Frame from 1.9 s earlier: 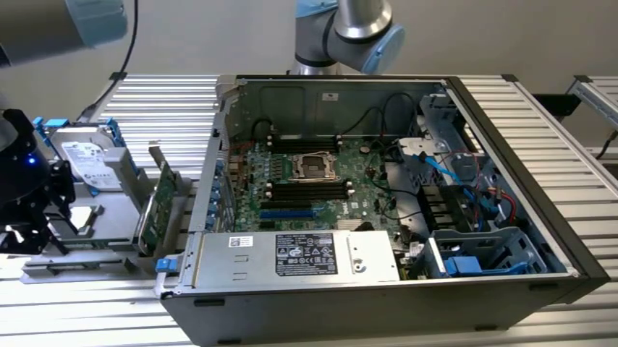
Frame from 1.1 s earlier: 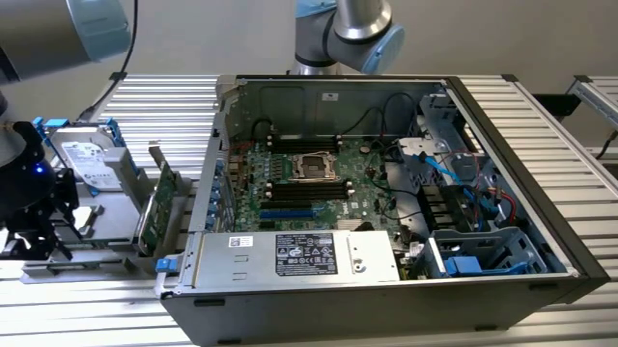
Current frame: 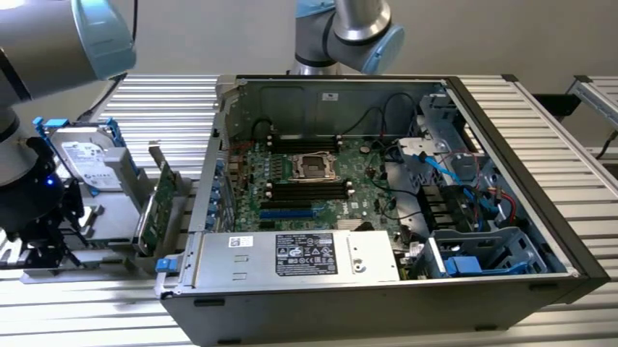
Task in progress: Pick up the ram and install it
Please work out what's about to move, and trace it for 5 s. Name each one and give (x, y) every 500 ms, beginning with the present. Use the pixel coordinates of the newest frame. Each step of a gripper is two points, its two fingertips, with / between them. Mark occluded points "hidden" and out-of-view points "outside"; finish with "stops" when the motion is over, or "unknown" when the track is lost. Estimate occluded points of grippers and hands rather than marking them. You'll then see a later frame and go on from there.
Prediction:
gripper: (79, 251)/(71, 268) (81, 255)/(74, 272) (84, 257)/(77, 275) (85, 260)/(78, 277) (85, 260)/(79, 277) (85, 261)/(79, 278) (86, 261)/(79, 278) (85, 261)/(79, 277) (82, 266)/(80, 271) stops

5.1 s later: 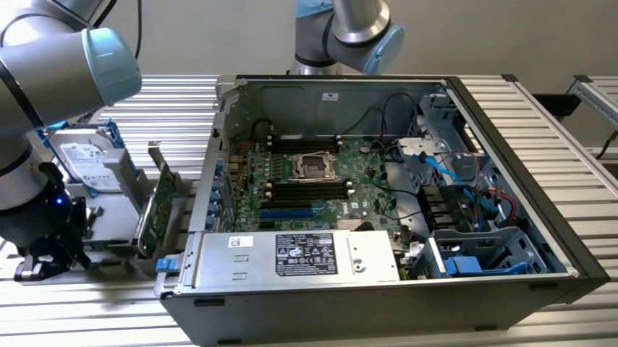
green RAM stick: (75, 267) (73, 264) (69, 259) (64, 252) (61, 243) (59, 235) (60, 225) (68, 213) (76, 202) (83, 193) (90, 185)
gripper: (81, 268)/(81, 270) (79, 265)/(79, 267) (74, 260)/(74, 261) (67, 252)/(67, 254) (60, 244)/(60, 246) (61, 234)/(60, 236) (67, 224)/(66, 226) (74, 214)/(73, 215) (83, 203)/(82, 205) (92, 193)/(91, 195) (100, 183)/(99, 185)

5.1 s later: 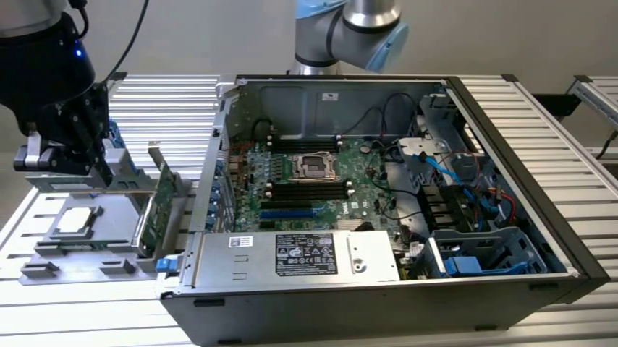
green RAM stick: (91, 183) (99, 173) (109, 165) (121, 158) (136, 154) (151, 149) (165, 145) (180, 140) (194, 135) (210, 131) (227, 128)
gripper: (102, 181)/(101, 182) (110, 171)/(109, 172) (118, 162)/(117, 163) (130, 156)/(129, 158) (146, 151)/(145, 153) (161, 147)/(160, 148) (174, 142)/(173, 144) (188, 137)/(187, 139) (202, 133)/(201, 134) (216, 128)/(216, 130) (234, 126)/(234, 127)

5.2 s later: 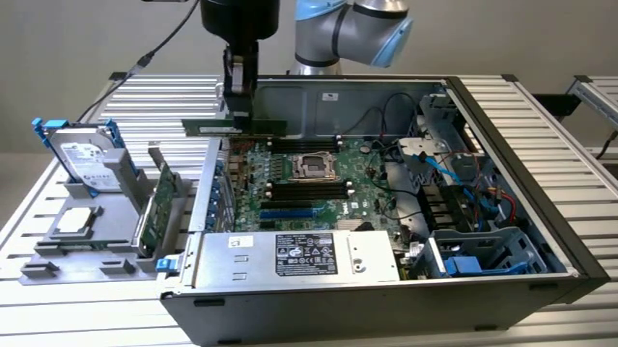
green RAM stick: (235, 127) (252, 125) (268, 122) (282, 120) (294, 118) (303, 116) (308, 118) (311, 120) (313, 123) (314, 126) (315, 127)
gripper: (242, 125)/(241, 126) (259, 122)/(259, 124) (275, 120)/(275, 121) (289, 117)/(289, 118) (300, 114)/(300, 115) (309, 112)/(309, 113) (315, 113)/(315, 114) (318, 117)/(318, 118) (320, 121)/(320, 122) stops

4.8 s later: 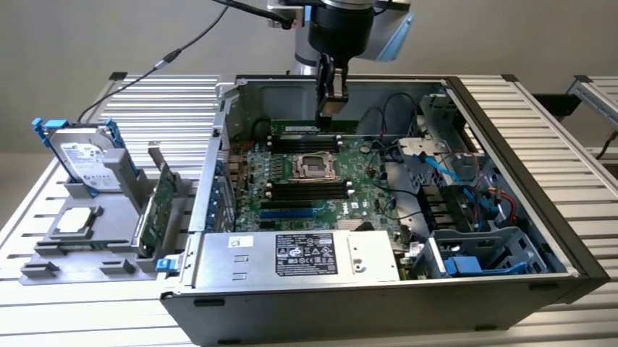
green RAM stick: (315, 127) (315, 127) (315, 127) (314, 128) (313, 134) (313, 139) (313, 145) (313, 150) (313, 156) (312, 161) (312, 166)
gripper: (321, 124)/(321, 125) (321, 124)/(321, 125) (321, 124)/(321, 125) (321, 125)/(321, 126) (320, 130)/(320, 131) (320, 136)/(320, 137) (320, 142)/(320, 143) (320, 147)/(320, 148) (319, 153)/(320, 154) (319, 158)/(319, 159) (319, 163)/(319, 164)

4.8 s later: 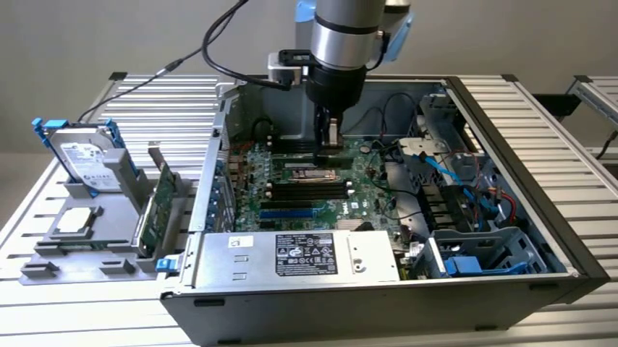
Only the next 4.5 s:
green RAM stick: (312, 164) (312, 169) (312, 173) (312, 178) (311, 181) (310, 184) stops
gripper: (319, 161)/(319, 162) (319, 166)/(319, 167) (319, 170)/(319, 171) (318, 175)/(319, 176) (318, 179)/(318, 180) (318, 182)/(318, 183) stops

